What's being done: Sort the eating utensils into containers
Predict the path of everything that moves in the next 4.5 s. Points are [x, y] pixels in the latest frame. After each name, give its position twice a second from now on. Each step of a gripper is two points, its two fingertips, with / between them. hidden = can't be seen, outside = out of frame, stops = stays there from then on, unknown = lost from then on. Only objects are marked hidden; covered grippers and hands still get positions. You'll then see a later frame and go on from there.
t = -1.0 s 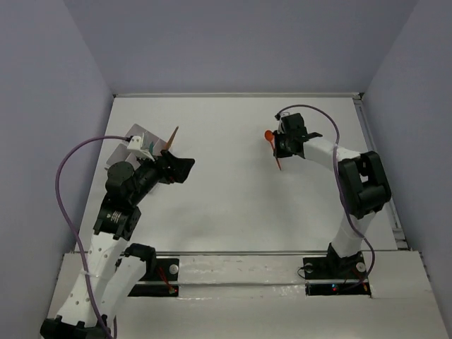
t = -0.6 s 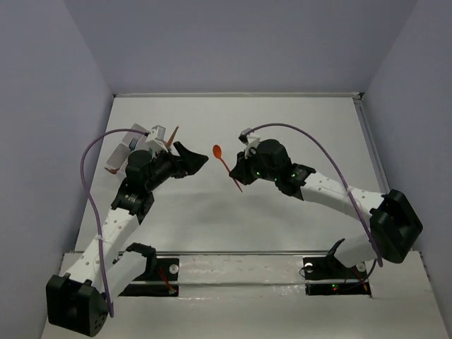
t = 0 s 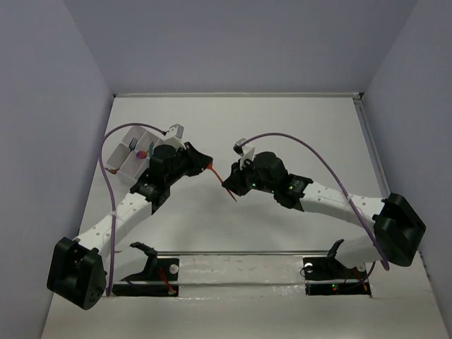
orange plastic spoon: [220, 179] [202, 150] [148, 124] hidden hidden hidden [138, 143] hidden hidden [138, 143]
robot's left gripper: [210, 158]/[211, 158] [188, 131]/[189, 131] [126, 109]/[127, 108] [113, 104]/[114, 103] [121, 112]/[122, 111] [130, 117]/[131, 116] [125, 123]/[140, 116] [137, 96]/[162, 85] [125, 113]/[150, 104] [138, 158]/[159, 156]
robot's right gripper: [222, 184]/[222, 184] [227, 189]/[243, 176] [238, 198]/[254, 185] [237, 201]/[252, 187] [236, 203]/[250, 188] [235, 203]/[249, 188] [235, 203]/[249, 188] [236, 202]/[250, 188] [256, 188]/[274, 176] [279, 177]/[298, 169]

